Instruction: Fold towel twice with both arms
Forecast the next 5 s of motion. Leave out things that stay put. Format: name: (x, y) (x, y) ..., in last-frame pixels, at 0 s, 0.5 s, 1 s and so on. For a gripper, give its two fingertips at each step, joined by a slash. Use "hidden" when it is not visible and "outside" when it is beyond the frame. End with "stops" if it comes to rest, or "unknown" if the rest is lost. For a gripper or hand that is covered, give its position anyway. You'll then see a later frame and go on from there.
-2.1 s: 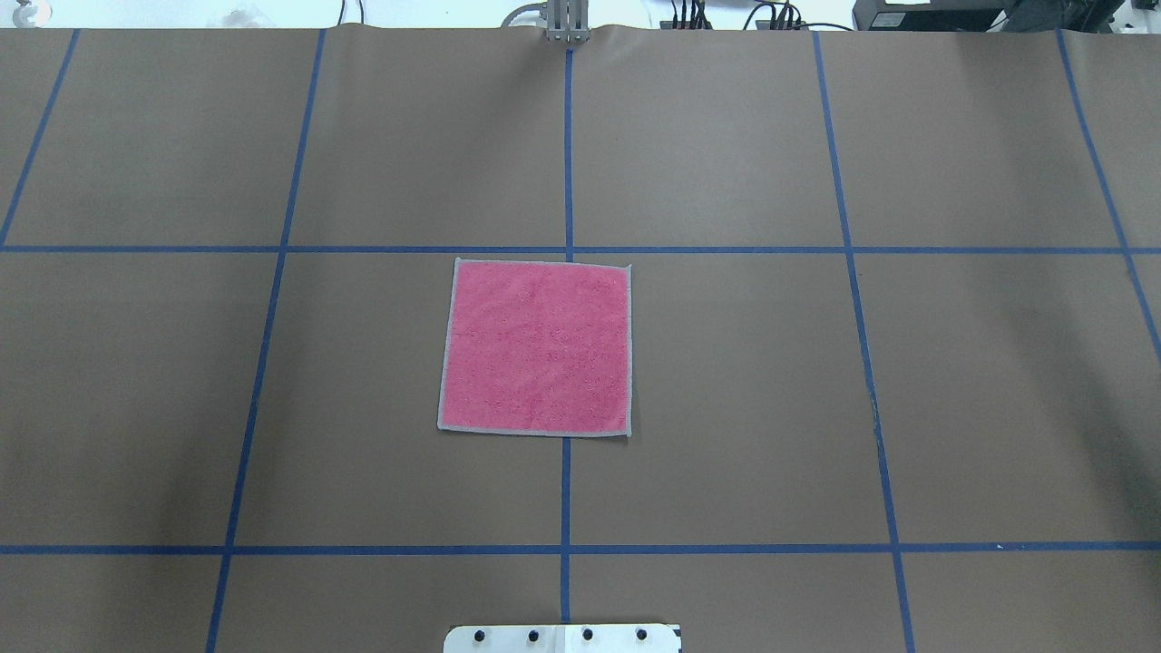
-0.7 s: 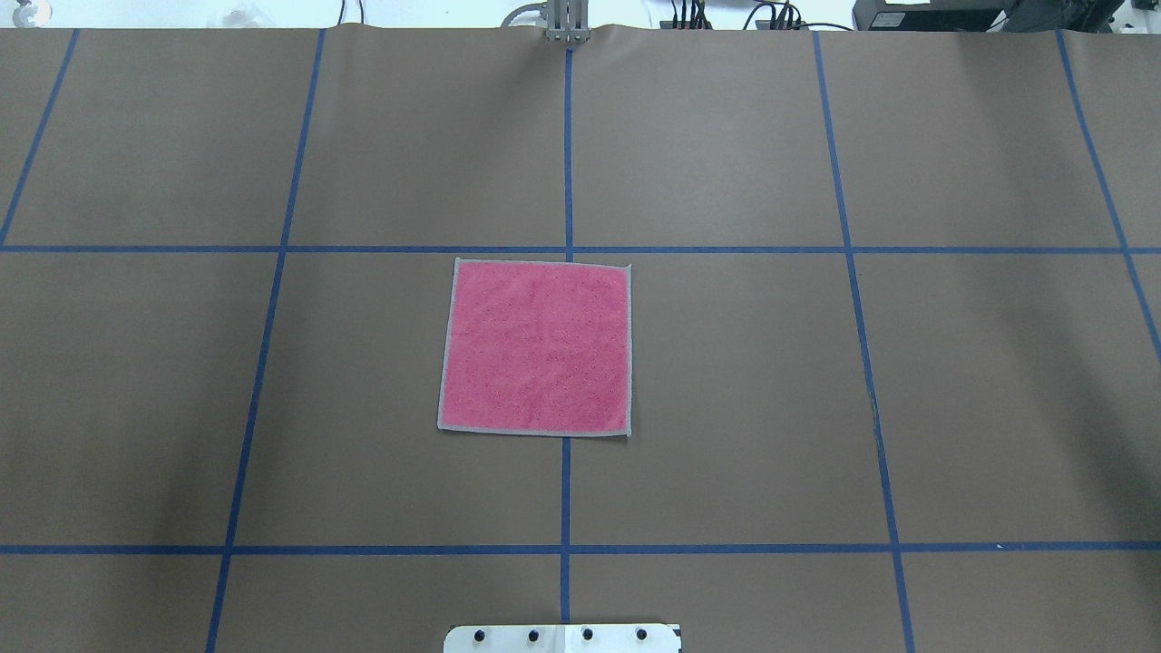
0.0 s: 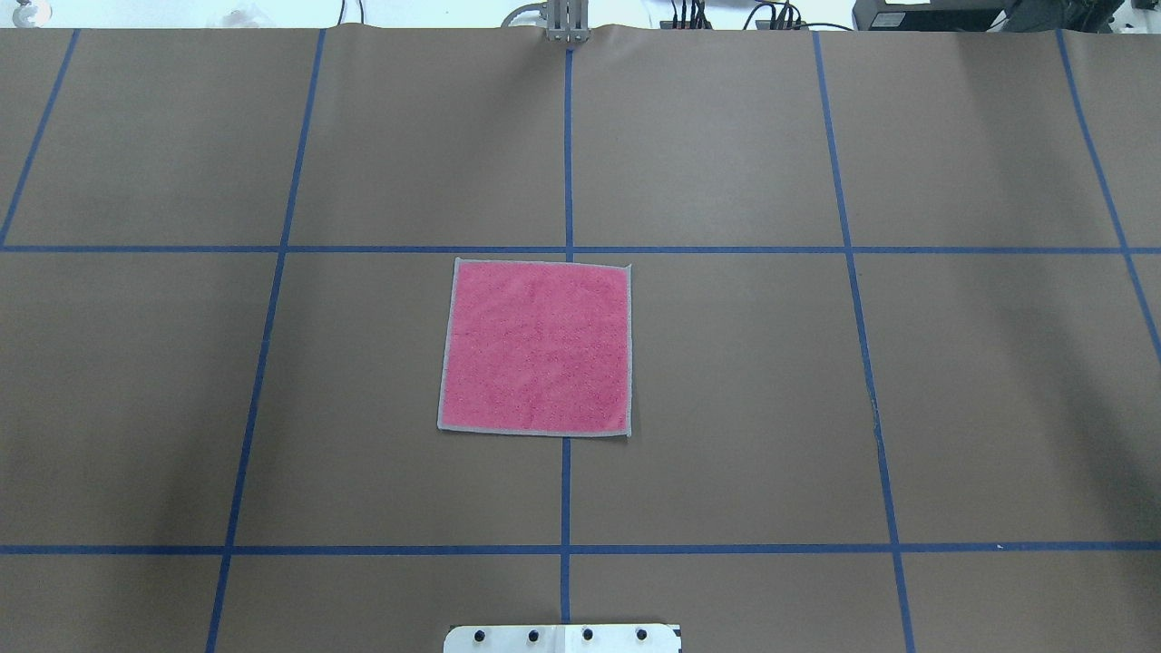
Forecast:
robot's right gripper: outside (1143, 270)/outside (983, 255)/(1054, 271) (776, 284)/(847, 314) (647, 358)/(713, 396) (611, 379)/(661, 416) (593, 385)/(634, 424) (591, 398)/(630, 435) (600, 408)/(634, 439) (611, 413)/(636, 438) (615, 415)/(638, 437)

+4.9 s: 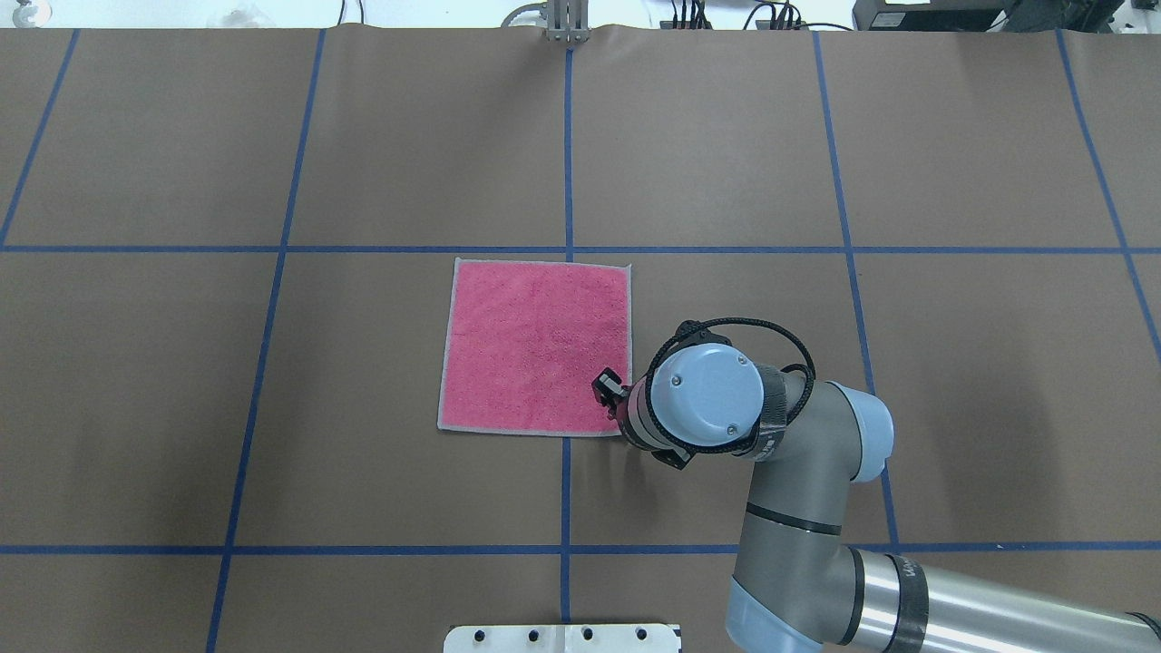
robot's left gripper: outside outside outside outside outside/(57, 228) (202, 289)/(265, 246) (356, 368)/(415, 322) (423, 423)/(480, 379) (444, 448)/(488, 415) (454, 447)/(485, 424) (456, 448)/(484, 426)
robot's right gripper: (615, 415)/(638, 437) (615, 418)/(635, 437) (623, 429)/(626, 432) (628, 427)/(629, 428) (644, 426)/(645, 427) stops

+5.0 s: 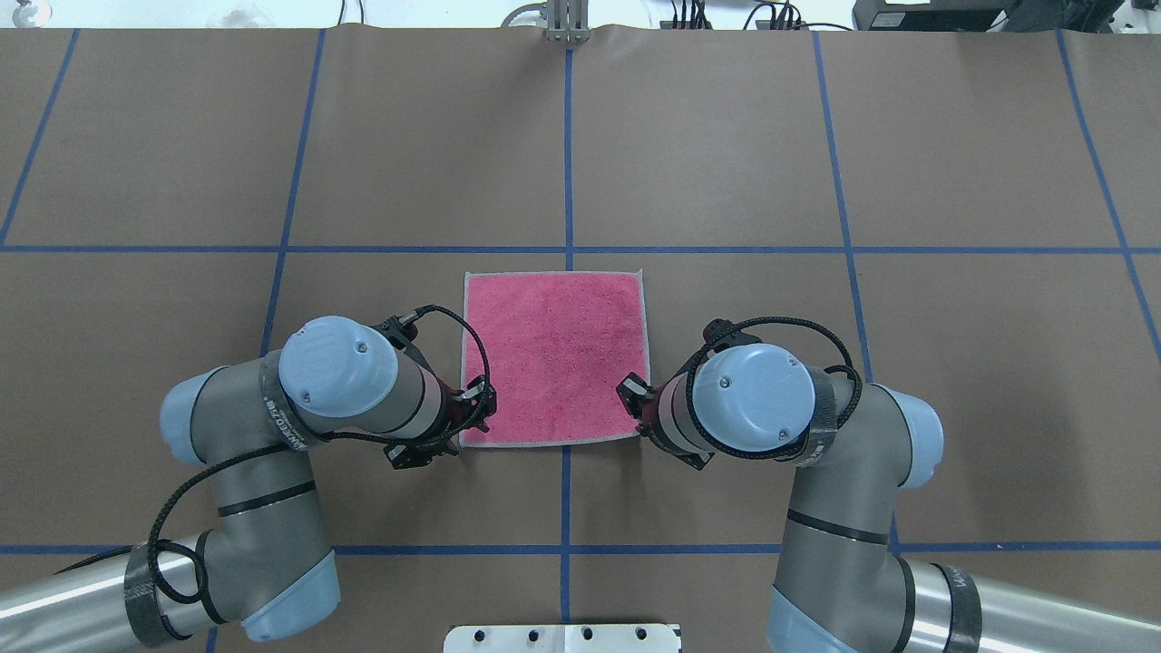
robot's left gripper: (456, 448)/(484, 426) (456, 449)/(482, 429) (456, 449)/(480, 431) (455, 450)/(479, 431) (457, 448)/(476, 434) (469, 442)/(469, 442) (476, 442)/(476, 442) (483, 440)/(483, 440) (485, 420)/(485, 420) stops

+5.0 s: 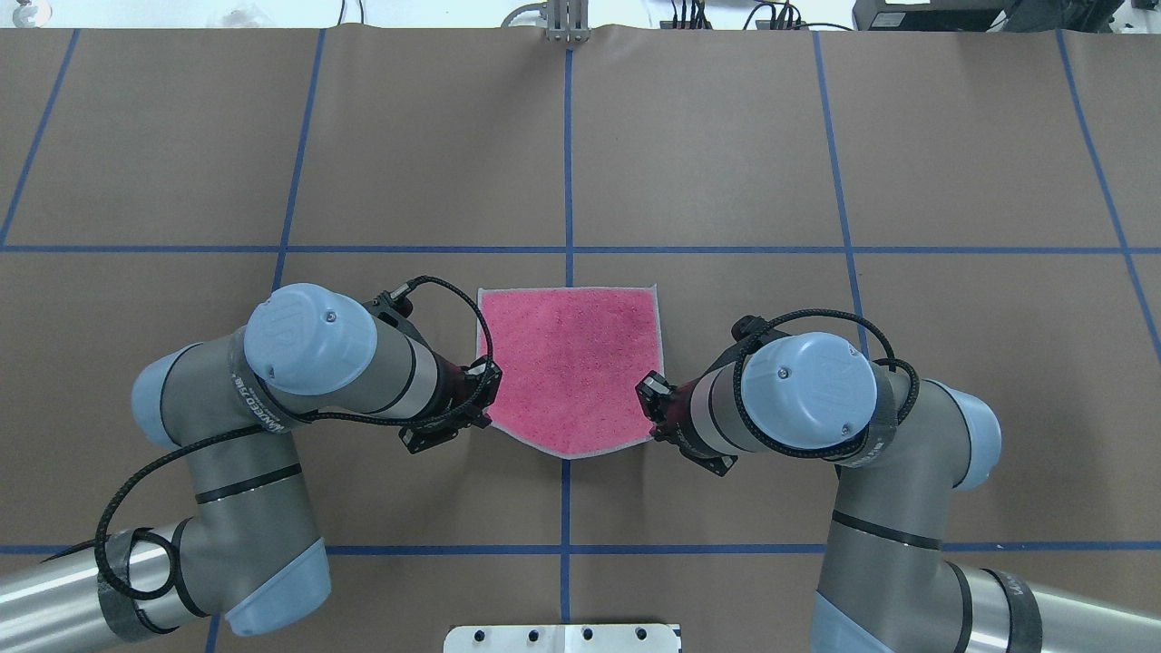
pink and grey towel: (571, 368) (573, 370) (573, 363) (572, 351) (571, 346) (570, 342) (570, 337) (570, 335) stops
robot's left gripper: (485, 419)/(485, 419) (485, 419)/(485, 419) (485, 397)/(485, 397) (496, 351)/(496, 351) (494, 330)/(494, 330) (485, 318)/(485, 318) (490, 304)/(490, 304) (489, 298)/(489, 298) (486, 293)/(486, 293) (482, 291)/(482, 291) (478, 287)/(478, 287)
robot's right gripper: (658, 431)/(659, 433) (657, 434)/(658, 435) (659, 428)/(660, 430) (658, 379)/(659, 380) (648, 352)/(649, 354) (646, 352)/(647, 353) (648, 341)/(649, 342) (645, 322)/(646, 323) (648, 310)/(649, 311) (644, 304)/(645, 305) (646, 299)/(647, 301)

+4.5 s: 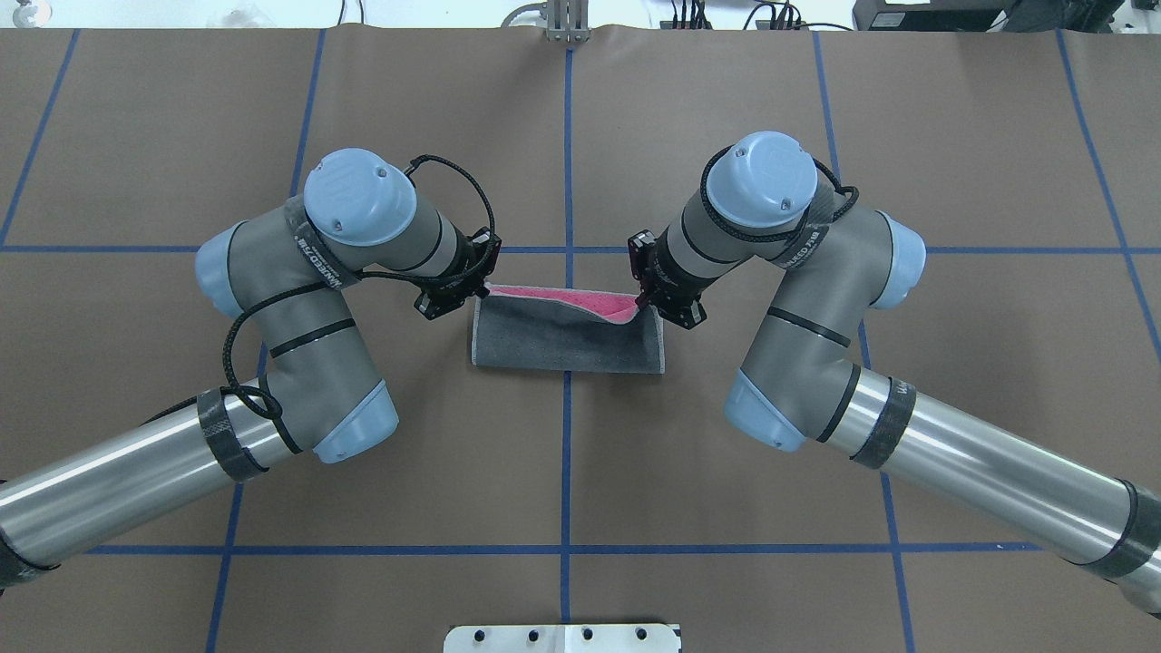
robot's left gripper: (482, 291)/(482, 291) (478, 287)/(478, 287) (479, 277)/(483, 273) (455, 265)/(496, 215) (451, 252)/(492, 200) (455, 253)/(496, 201) (483, 287)/(520, 230) (516, 339)/(552, 280) (576, 382)/(609, 323) (610, 377)/(638, 322) (629, 391)/(653, 340)
robot's right gripper: (644, 304)/(645, 305) (646, 299)/(647, 301) (642, 285)/(658, 310) (636, 267)/(672, 322) (634, 283)/(666, 343) (636, 303)/(663, 366) (673, 258)/(704, 318) (677, 252)/(708, 312) (692, 240)/(725, 299) (726, 233)/(762, 290) (741, 237)/(779, 293)

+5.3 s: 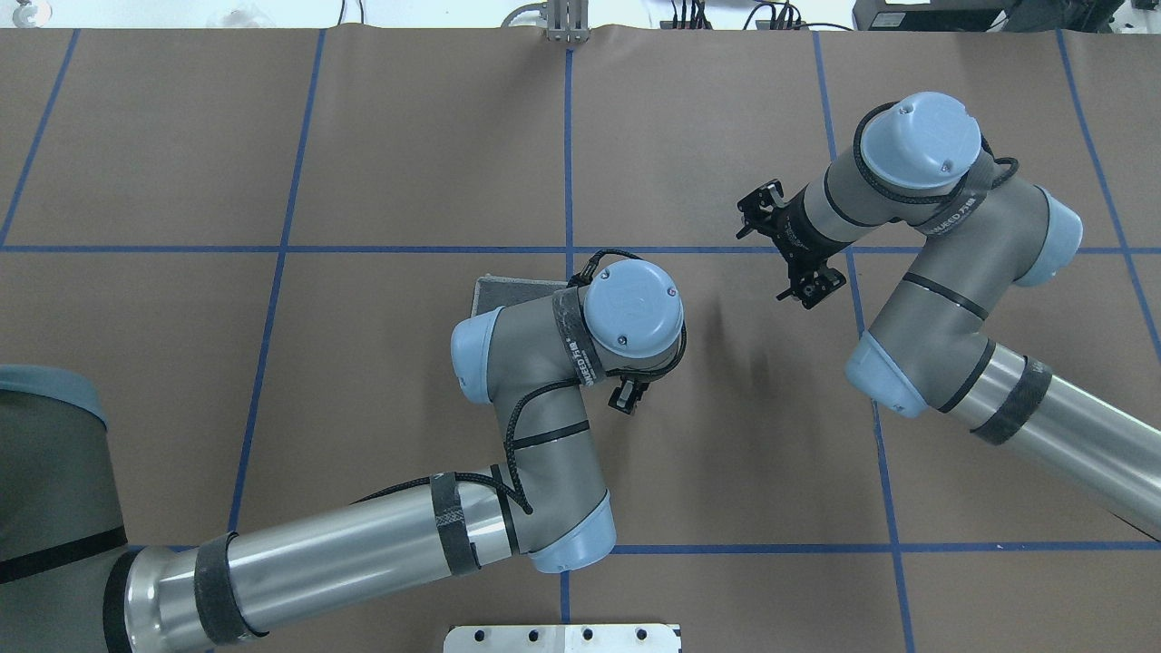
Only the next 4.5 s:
pink and grey towel: (564, 323) (564, 323) (564, 323) (564, 323) (564, 323) (565, 324) (565, 331) (557, 345) (538, 369) (512, 393)
robot's left gripper: (636, 391)/(660, 341) (637, 383)/(659, 335) (641, 385)/(662, 341) (646, 389)/(663, 351) (648, 383)/(659, 357) (654, 370)/(654, 369) (651, 373)/(651, 373) (624, 393)/(624, 393) (573, 442)/(573, 441) (502, 475)/(502, 475)
robot's right gripper: (744, 239)/(782, 295) (749, 239)/(786, 294) (751, 235)/(789, 291) (755, 233)/(791, 288) (756, 232)/(793, 287) (757, 229)/(794, 284) (760, 224)/(796, 280) (764, 217)/(801, 273) stops

